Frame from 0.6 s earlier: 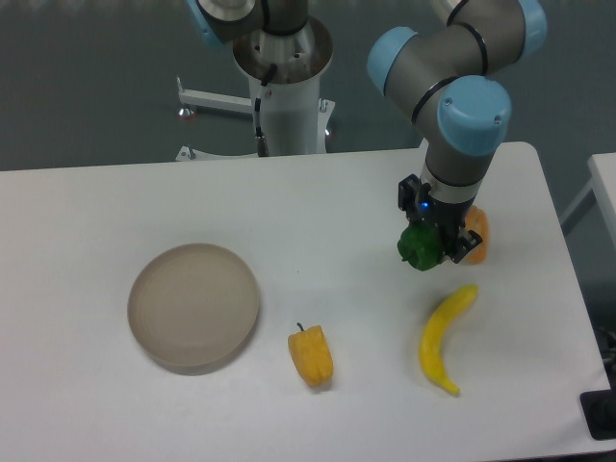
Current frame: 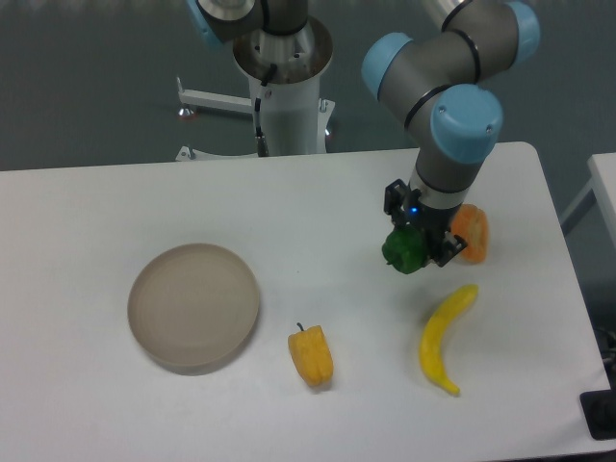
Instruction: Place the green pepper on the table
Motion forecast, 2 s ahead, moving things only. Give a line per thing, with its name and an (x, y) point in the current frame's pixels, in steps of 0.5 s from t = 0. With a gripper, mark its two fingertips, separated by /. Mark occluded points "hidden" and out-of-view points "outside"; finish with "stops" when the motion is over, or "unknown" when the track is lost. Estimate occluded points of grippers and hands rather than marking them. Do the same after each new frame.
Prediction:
green pepper: (408, 249) (352, 267) (339, 277) stops
gripper: (414, 253)/(412, 251) (352, 265)/(351, 264) (341, 283)/(331, 273) (383, 291)/(346, 258) (428, 272)/(390, 234)

